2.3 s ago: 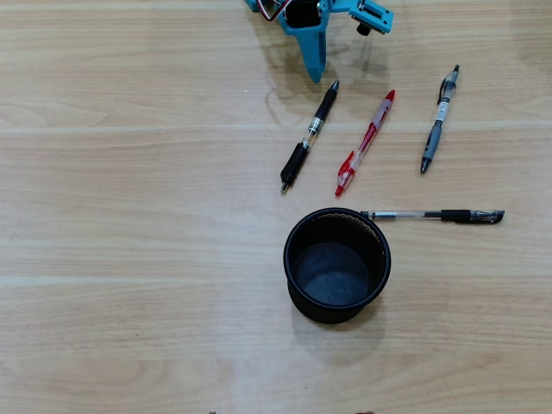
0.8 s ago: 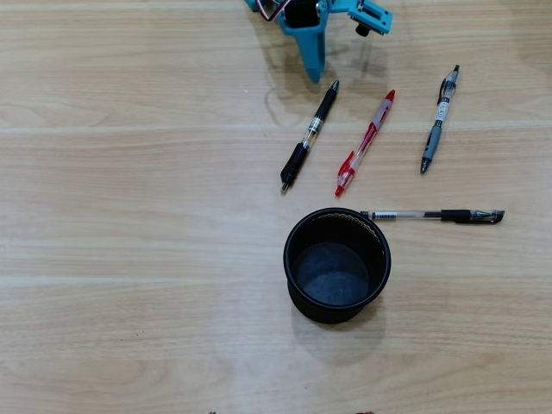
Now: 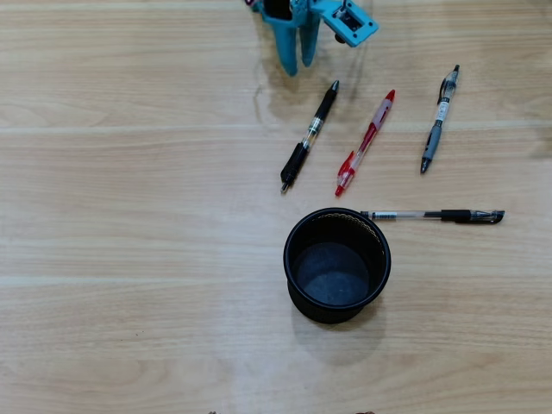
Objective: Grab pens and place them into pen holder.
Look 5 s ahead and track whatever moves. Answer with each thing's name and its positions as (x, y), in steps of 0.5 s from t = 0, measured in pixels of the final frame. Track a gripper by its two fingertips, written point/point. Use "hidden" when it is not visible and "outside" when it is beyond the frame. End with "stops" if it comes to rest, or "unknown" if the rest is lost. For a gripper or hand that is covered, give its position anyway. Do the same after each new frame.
black retractable pen: (310, 137) (310, 137) (299, 134) (306, 138) (295, 139) (353, 204) (362, 265) (349, 271) stops
gripper: (305, 69)/(298, 74) (319, 99)/(287, 110) (326, 121)/(295, 129) (321, 125)/(305, 129) (298, 128)/(292, 128) (387, 200)/(379, 201) (372, 277)/(365, 278) (335, 245)/(321, 247) (342, 137)/(333, 140) (389, 107)/(389, 115) (375, 91)/(332, 102)

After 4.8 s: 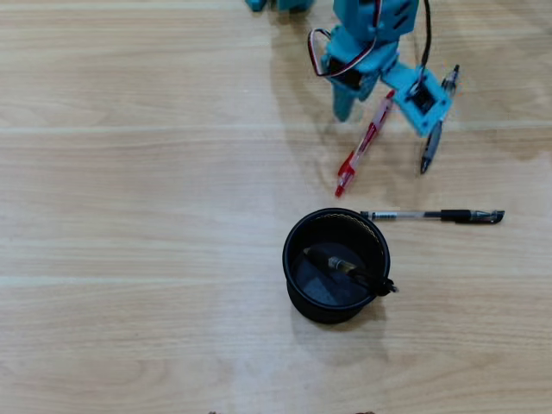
red pen: (365, 143) hidden hidden hidden (376, 66) hidden (376, 66) (385, 69) (394, 71) (441, 170) (369, 249)
gripper: (366, 101)/(355, 115) (394, 128)/(354, 136) (376, 163)/(360, 164) (366, 135)/(365, 135) (363, 105)/(342, 108) (377, 76)/(348, 82) (390, 63)/(362, 68) (402, 79)/(376, 86) (400, 85)/(395, 86) (470, 154)/(464, 155) (381, 248)/(374, 248)

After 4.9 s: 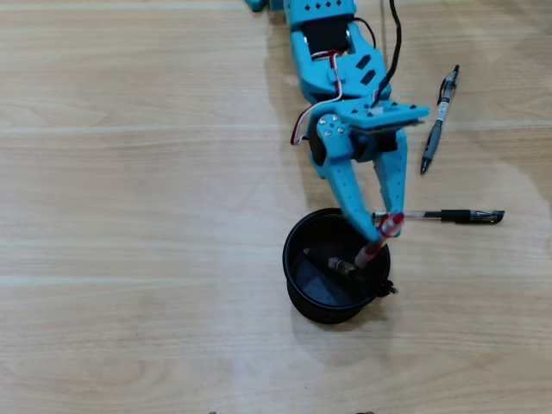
black retractable pen: (350, 271) (341, 279) stops
red pen: (379, 240) (354, 267) (354, 277) stops
gray grip pen: (440, 119) (440, 119) (440, 119) (440, 119) (445, 121) (471, 124) (471, 139) (412, 219) (358, 250) (340, 265) (324, 280)
gripper: (392, 236)/(385, 237) (373, 251)/(347, 254) (484, 99)/(459, 116) (473, 67)/(446, 73) (464, 124)/(438, 129) (459, 127)/(449, 129) (498, 143)/(493, 145) (465, 226)/(460, 227) (359, 255)/(352, 256) (363, 285)/(356, 286) (367, 286)/(356, 288)

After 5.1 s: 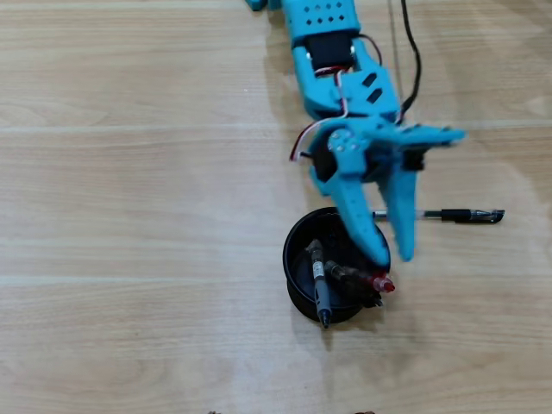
clear pen with black cap: (433, 216) (433, 216) (433, 216) (427, 200) (449, 174) (425, 183) (354, 239) (339, 258) (307, 249) stops
gripper: (407, 263)/(395, 264) (452, 144)/(459, 162) (431, 198)/(437, 217) (416, 201)/(416, 209) (458, 192)/(457, 195) (343, 197)/(337, 198) (351, 247)/(345, 248) (359, 258)/(339, 263) (332, 82)/(331, 84) (313, 71)/(313, 74) unknown

